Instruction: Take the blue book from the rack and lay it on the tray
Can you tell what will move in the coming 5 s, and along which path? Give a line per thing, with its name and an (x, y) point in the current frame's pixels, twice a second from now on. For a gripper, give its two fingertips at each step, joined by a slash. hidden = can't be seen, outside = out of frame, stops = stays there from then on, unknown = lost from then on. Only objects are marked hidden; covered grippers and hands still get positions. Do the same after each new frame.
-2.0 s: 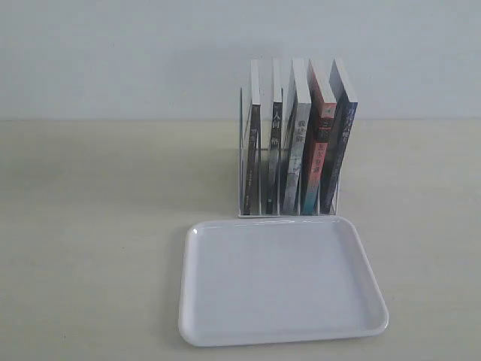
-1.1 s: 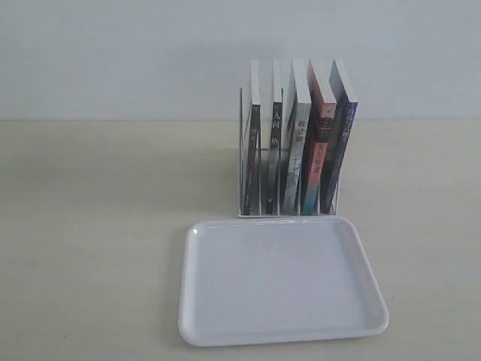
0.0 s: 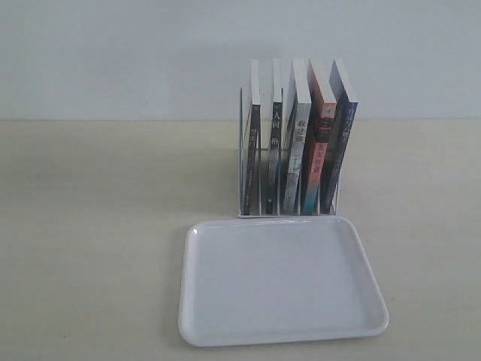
robot's right gripper: outside outside (434, 64)/(434, 64) (335, 41)/(335, 41) (336, 57)/(336, 57) (321, 58)/(351, 62) (309, 65)/(338, 69) (305, 74)/(333, 79) (306, 75)/(334, 79) (312, 83)/(329, 85) (310, 100)/(324, 101)

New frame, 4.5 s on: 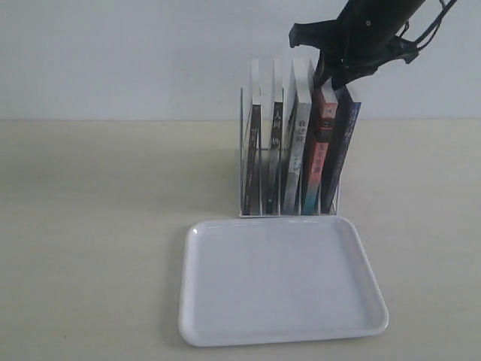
red and teal book: (319, 134) (320, 134) (320, 135) (322, 122) (323, 110) (325, 101) (327, 98) (328, 95) (328, 98) (326, 105) (323, 112)
robot's right gripper: (312, 83)/(329, 85) (310, 100)/(324, 101) (302, 86)/(323, 89) (308, 91)/(321, 93) (309, 83)/(322, 85) (317, 51)/(330, 52) (318, 50)/(332, 51) (322, 43)/(336, 45) (322, 43)/(336, 45) (317, 52)/(331, 54) (316, 52)/(330, 54)

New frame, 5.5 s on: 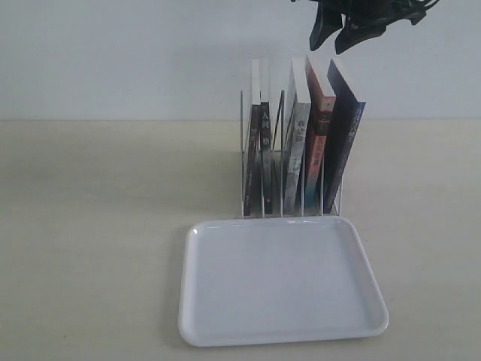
grey-white book: (297, 135) (297, 135) (297, 135) (297, 135) (297, 135) (297, 135) (296, 134) (296, 132) (297, 123) (299, 114) (300, 109)
robot's right gripper: (307, 45)/(333, 49) (305, 37)/(332, 41) (291, 32)/(318, 37) (259, 48)/(286, 49) (268, 64)/(294, 63) (278, 67)/(304, 65) (283, 71)/(309, 68) (280, 100)/(305, 99) (288, 99)/(302, 98) (296, 64)/(310, 63) (294, 61)/(309, 60)

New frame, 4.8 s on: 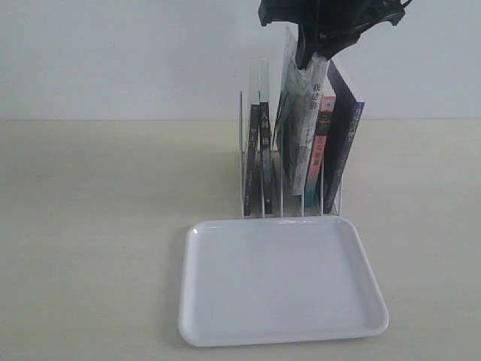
grey-white book: (300, 111) (299, 106) (299, 103) (299, 103) (298, 128) (298, 135) stops
robot's right gripper: (295, 63)/(310, 62) (293, 55)/(308, 55) (293, 55)/(307, 54) (291, 55)/(306, 55) (282, 48)/(310, 48) (321, 17)/(352, 11) (353, 11)/(384, 4) (369, 32)/(398, 34) (346, 68)/(373, 71) (336, 75)/(363, 76) (336, 75)/(363, 76)

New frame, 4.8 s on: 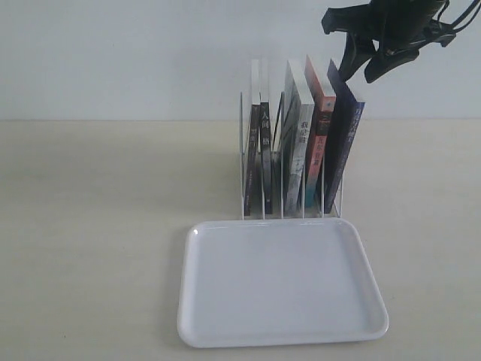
blue book: (343, 137) (343, 137) (343, 137) (345, 130) (357, 94) (368, 58) (404, 37) (429, 63) (381, 123) (333, 182) (312, 212)
robot's right gripper: (336, 75)/(363, 76) (336, 76)/(363, 78) (333, 98)/(358, 99) (338, 98)/(353, 99) (343, 97)/(351, 97) (373, 21)/(382, 21) outside outside (457, 93)/(469, 95) (345, 179)/(357, 174) (274, 172)/(285, 166)

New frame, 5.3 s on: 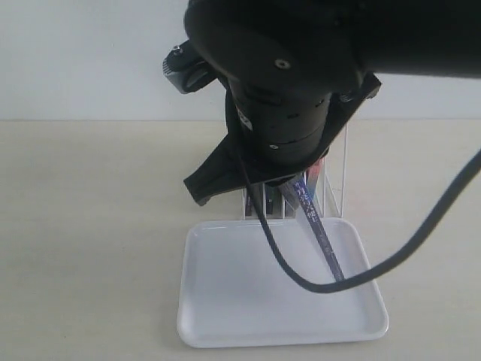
blue book: (310, 218) (317, 238) (325, 250) (322, 257) (284, 278) (277, 281) stops
robot's right gripper: (273, 173)/(284, 166) (279, 197)/(288, 190) (275, 223)/(284, 217) (255, 250)/(290, 227) (234, 234)/(278, 209) (254, 162)/(255, 162) (355, 81)/(356, 81) outside outside outside outside

